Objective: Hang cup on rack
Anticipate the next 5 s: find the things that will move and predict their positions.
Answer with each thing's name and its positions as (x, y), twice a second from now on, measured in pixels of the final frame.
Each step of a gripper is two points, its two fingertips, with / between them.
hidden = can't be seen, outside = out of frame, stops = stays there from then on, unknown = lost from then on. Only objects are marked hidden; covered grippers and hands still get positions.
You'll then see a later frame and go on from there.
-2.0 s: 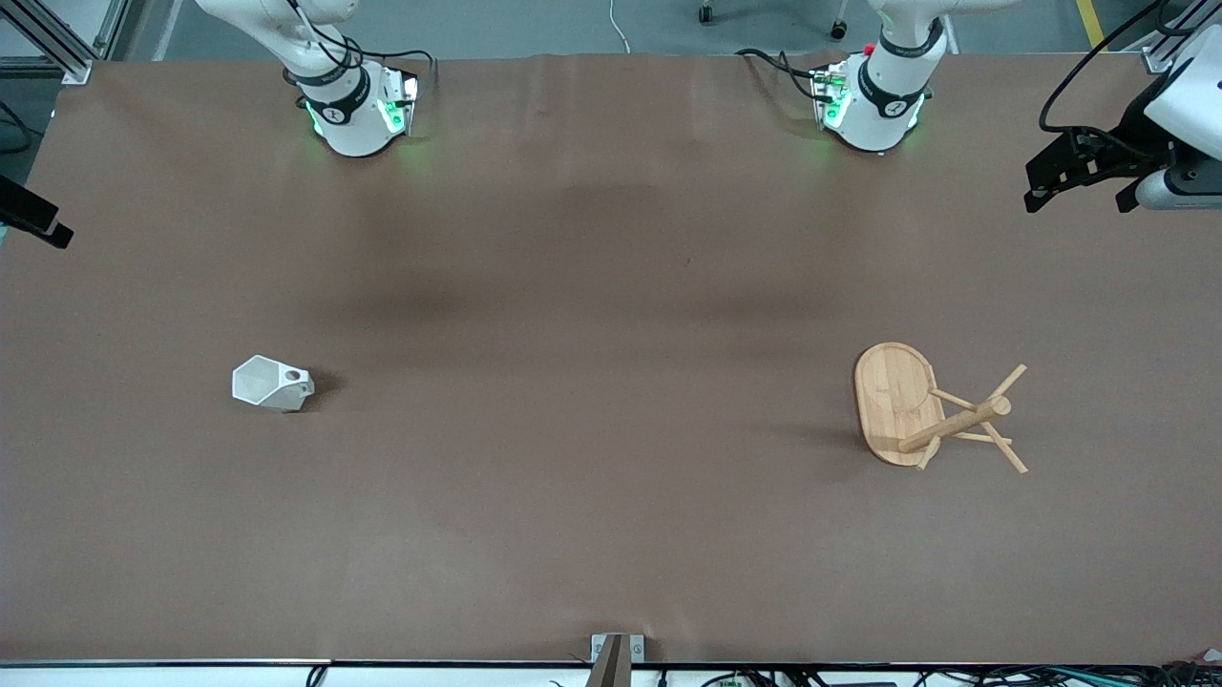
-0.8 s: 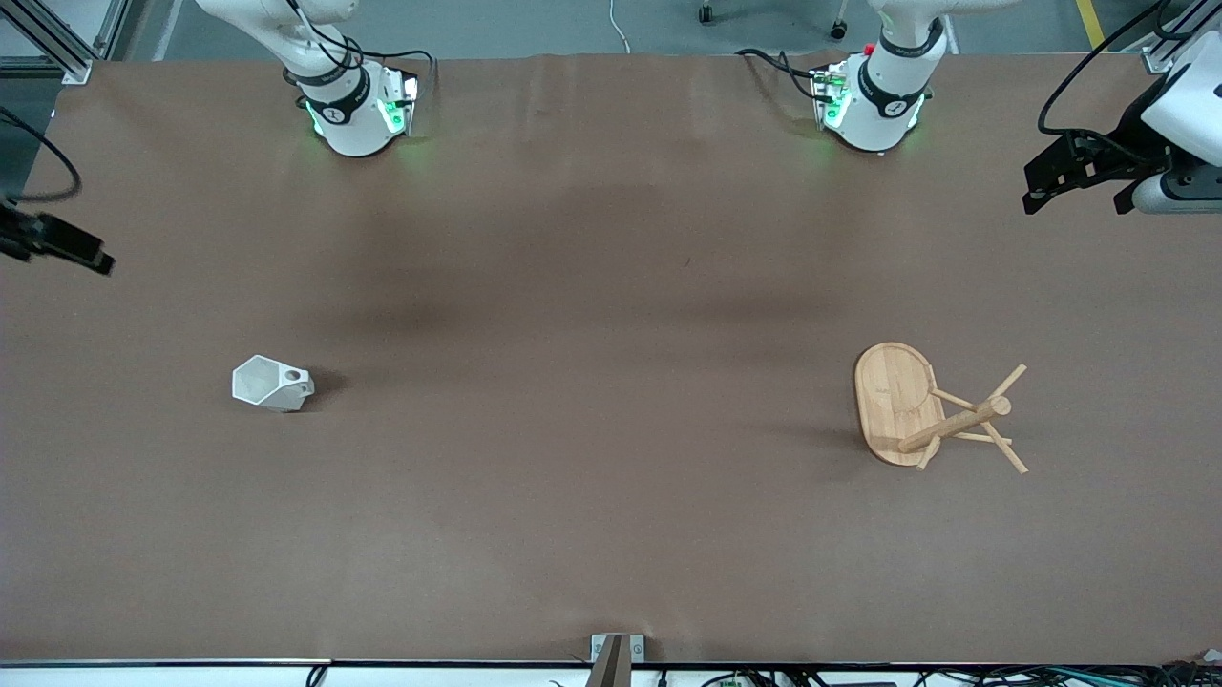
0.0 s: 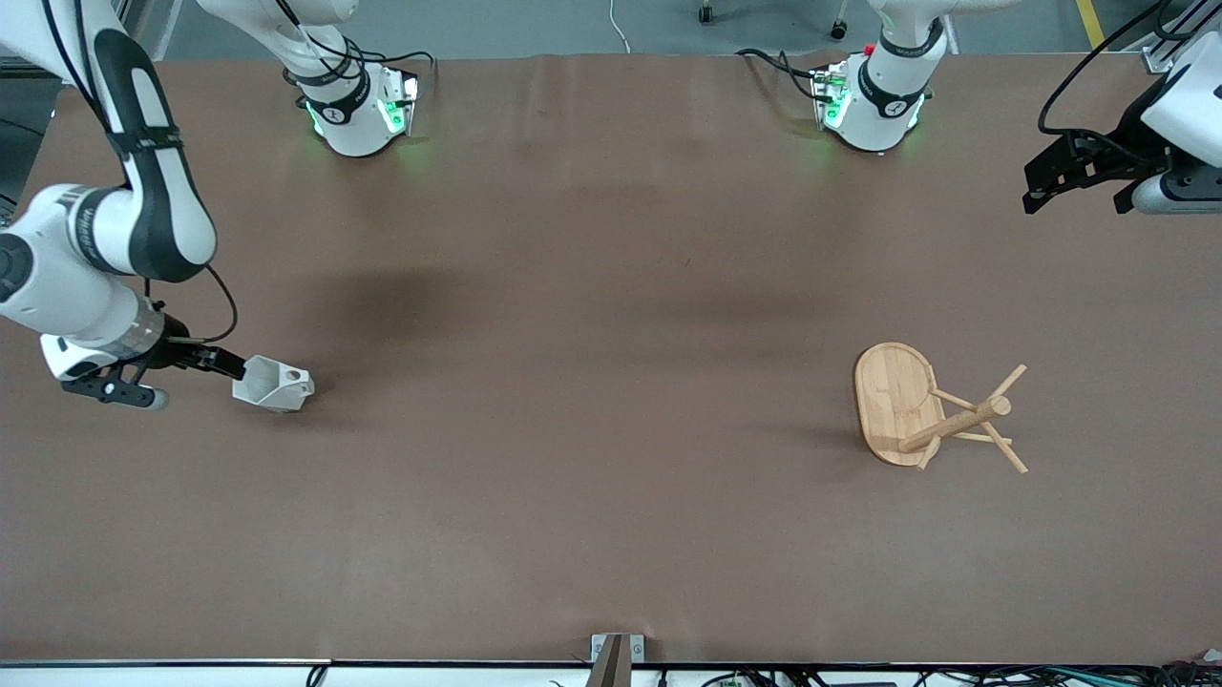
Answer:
white faceted cup: (273, 384) (273, 384) (273, 384) (326, 371) (385, 356) (473, 317) (553, 265) (603, 237) (617, 227) stops
robot's left gripper: (1030, 207)/(1114, 206) (1026, 198)/(1109, 197) (1025, 197)/(1109, 197) (1023, 197)/(1107, 197) (978, 196)/(1057, 204) (811, 152)/(880, 184) (701, 130)/(755, 188) (642, 154)/(683, 218) (622, 165)/(659, 228) (621, 185)/(656, 247) (616, 183)/(649, 243)
robot's right gripper: (186, 363)/(237, 374) (226, 376)/(258, 383) (246, 380)/(258, 383) (244, 388)/(248, 389) (326, 376)/(330, 375) (471, 319)/(473, 319) (554, 265)/(555, 264) (602, 232)/(603, 232) (612, 219)/(614, 219) stops

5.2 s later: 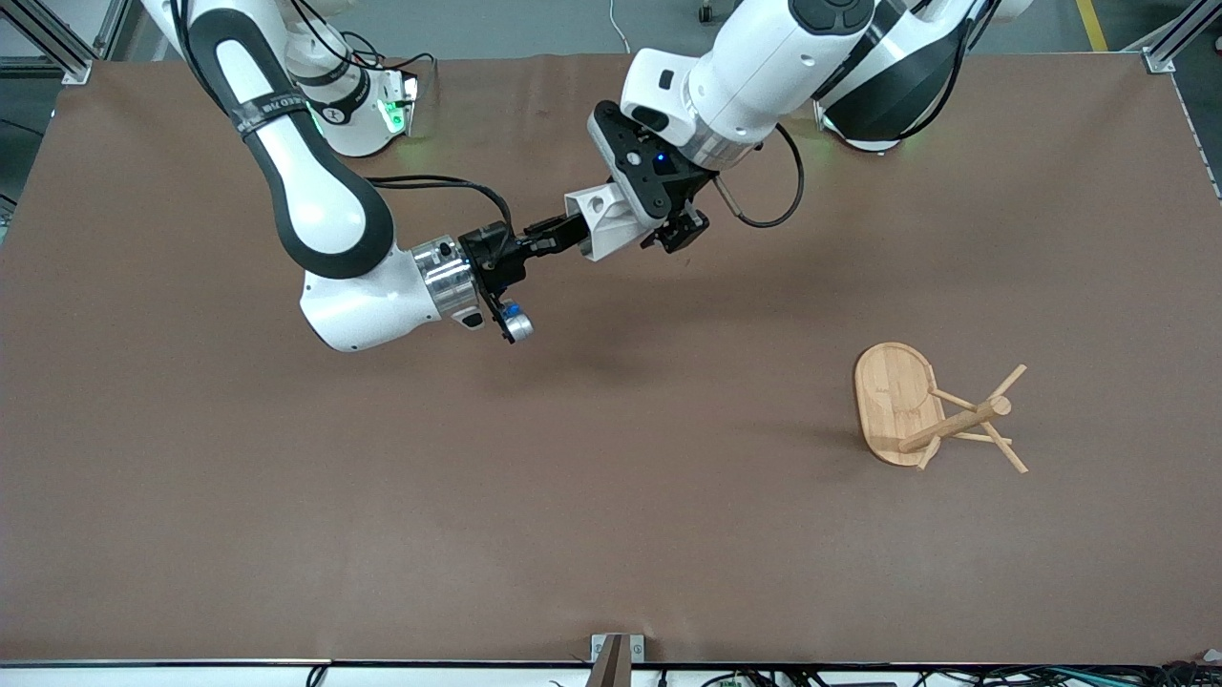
white faceted cup: (613, 219) (614, 222) (617, 232) (625, 253) (680, 311) (777, 366) (817, 381) (843, 385) (868, 389) (893, 393) (912, 396)
robot's left gripper: (614, 184)/(644, 240) (614, 188)/(640, 236) (620, 199)/(647, 247) (630, 219)/(659, 265) (675, 276)/(720, 307) (757, 330)/(807, 349) (791, 349)/(841, 361) (816, 368)/(864, 375) (831, 370)/(876, 373) (867, 369)/(912, 376) (884, 370)/(929, 378)
robot's right gripper: (610, 209)/(612, 209) (609, 210)/(611, 210) (575, 227)/(591, 231) (411, 309)/(446, 324) (213, 361)/(269, 380) (67, 312)/(138, 330) outside/(71, 237) (13, 236)/(90, 247) stops

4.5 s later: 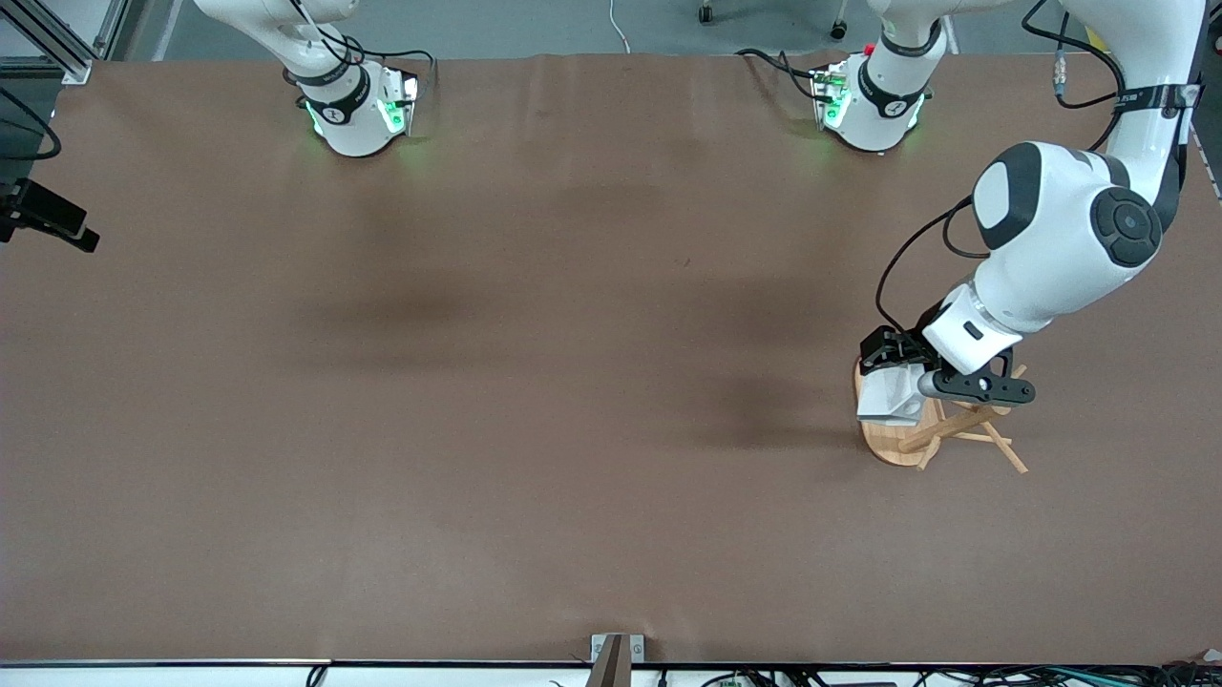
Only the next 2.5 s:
white faceted cup: (892, 393) (911, 396) (923, 401) (928, 408) (934, 415) (936, 420)
robot's left gripper: (866, 369)/(911, 376) (883, 370)/(928, 378) (899, 372)/(944, 379) (900, 371)/(947, 378) (904, 362)/(963, 368) (971, 309)/(1043, 316)

